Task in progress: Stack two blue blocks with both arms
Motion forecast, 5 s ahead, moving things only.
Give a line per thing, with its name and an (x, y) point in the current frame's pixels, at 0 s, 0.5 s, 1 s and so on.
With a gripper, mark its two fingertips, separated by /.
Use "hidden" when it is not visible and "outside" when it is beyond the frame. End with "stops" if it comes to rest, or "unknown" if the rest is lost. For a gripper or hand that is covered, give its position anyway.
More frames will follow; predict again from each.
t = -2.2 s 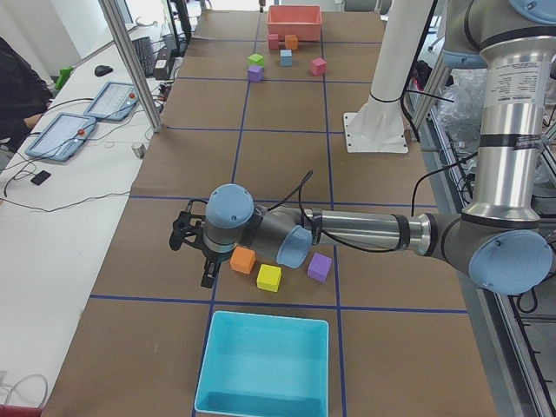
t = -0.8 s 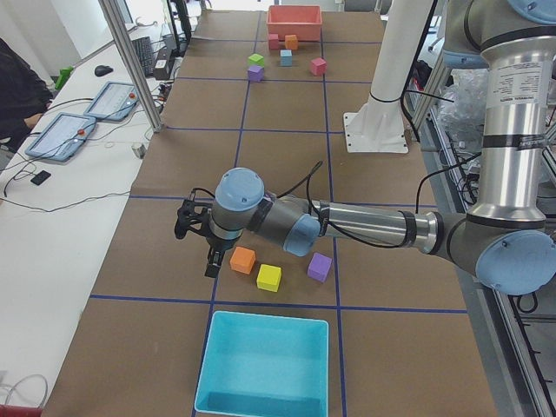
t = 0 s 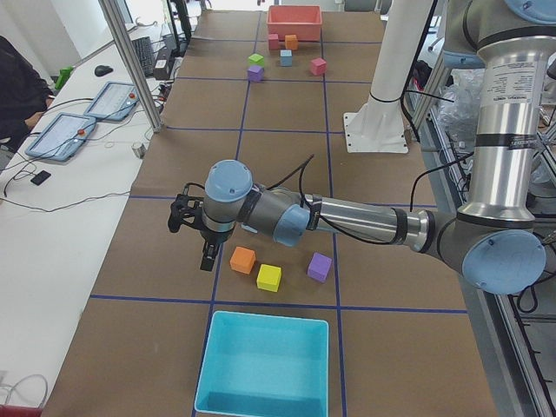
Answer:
robot's right gripper: (259, 7)/(264, 4) (260, 12)/(266, 10) (264, 19)/(268, 15) (264, 32)/(265, 27) (266, 38)/(266, 32) (277, 40)/(276, 34) (280, 46)/(279, 39) (282, 53)/(281, 45) (285, 53)/(284, 44) (286, 56)/(285, 48) (286, 60)/(285, 51)

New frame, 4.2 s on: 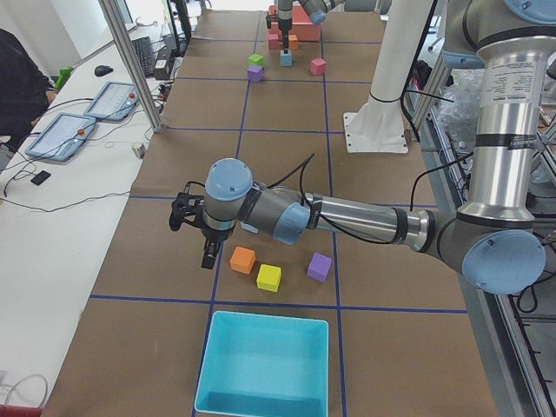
light blue block: (286, 58) (286, 58) (286, 58) (285, 57) (282, 53) (280, 57) (278, 70) (276, 83) (276, 95) (275, 107) (276, 115)
robot's right gripper: (286, 54)/(284, 45) (286, 57)/(285, 49) (286, 61)/(284, 53) (285, 62)/(284, 56) (285, 59)/(284, 54) (275, 58)/(274, 53) (272, 75)/(272, 70) (275, 86)/(275, 81) (276, 99)/(276, 93) (273, 111)/(273, 104) (273, 121)/(273, 113)

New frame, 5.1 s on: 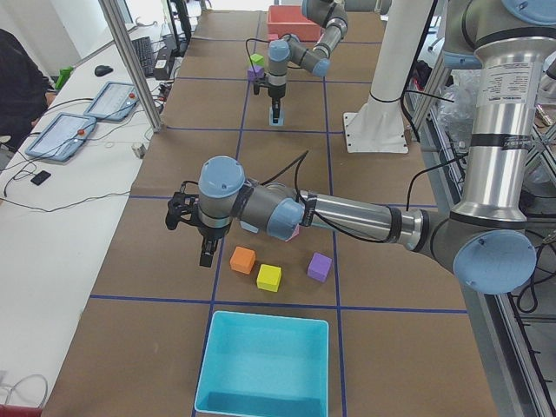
robot's left gripper: (206, 261)/(214, 231) (206, 261)/(214, 231) (206, 261)/(214, 231) (207, 261)/(214, 231) (207, 261)/(214, 231) (207, 261)/(214, 231) (206, 260)/(214, 230) (202, 242)/(209, 214) (202, 214)/(209, 190) (210, 202)/(220, 183) (219, 206)/(233, 189)
robot's right gripper: (273, 122)/(273, 114) (271, 124)/(271, 117) (270, 126)/(271, 119) (271, 128)/(272, 121) (272, 129)/(273, 122) (271, 130)/(272, 118) (266, 124)/(267, 113) (243, 89)/(244, 79) (234, 57)/(233, 48) (231, 31)/(231, 24) (240, 12)/(239, 6)

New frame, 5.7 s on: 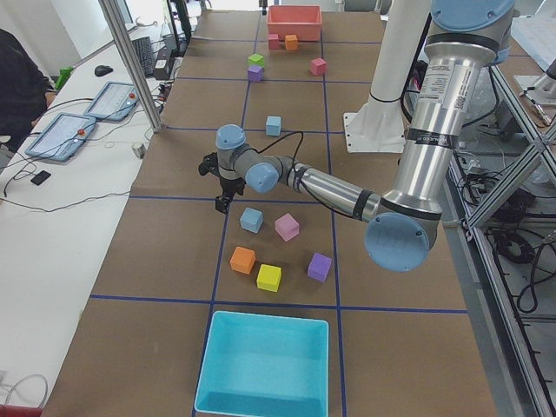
light blue block: (251, 220) (251, 220) (251, 220) (251, 220) (251, 220) (251, 220) (251, 220) (251, 220) (251, 220) (251, 218) (252, 191)
robot's left gripper: (225, 213)/(240, 196) (231, 214)/(245, 198) (241, 228)/(253, 210) (243, 226)/(254, 208) (247, 224)/(257, 206) (248, 226)/(258, 208) (245, 230)/(256, 211) (246, 231)/(255, 213) (247, 229)/(255, 215) (248, 227)/(254, 215) (251, 215)/(256, 204)

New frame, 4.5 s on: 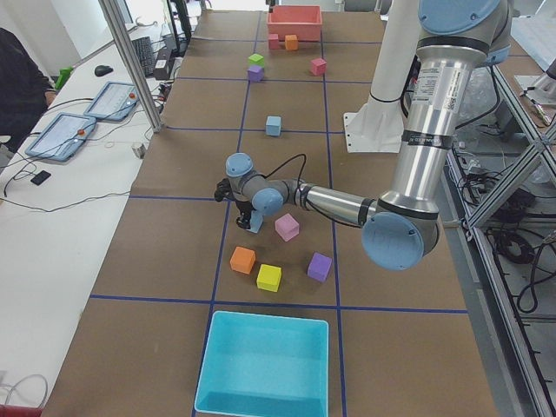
light blue block: (251, 220) (252, 193) (253, 166) (262, 137) (268, 113) (263, 105) (269, 108) (272, 111) (274, 112) stops
robot's left gripper: (248, 227)/(254, 216) (250, 217)/(256, 205) (251, 174)/(255, 163) (266, 140)/(267, 129) (266, 118)/(267, 108) (261, 112)/(262, 103) (265, 116)/(268, 108) (273, 117)/(274, 109) stops

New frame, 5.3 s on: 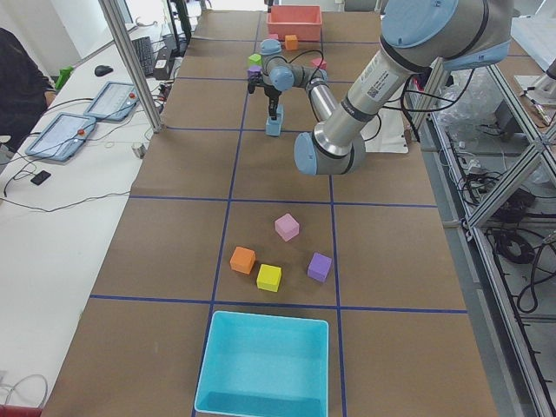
robot's left gripper: (274, 121)/(276, 113) (273, 121)/(275, 113) (272, 121)/(274, 114) (272, 122)/(275, 112) (272, 117)/(275, 103) (262, 119)/(268, 105) (246, 135)/(253, 119) (222, 164)/(232, 145) (202, 200)/(212, 178) (184, 228)/(197, 203) (172, 249)/(188, 223)

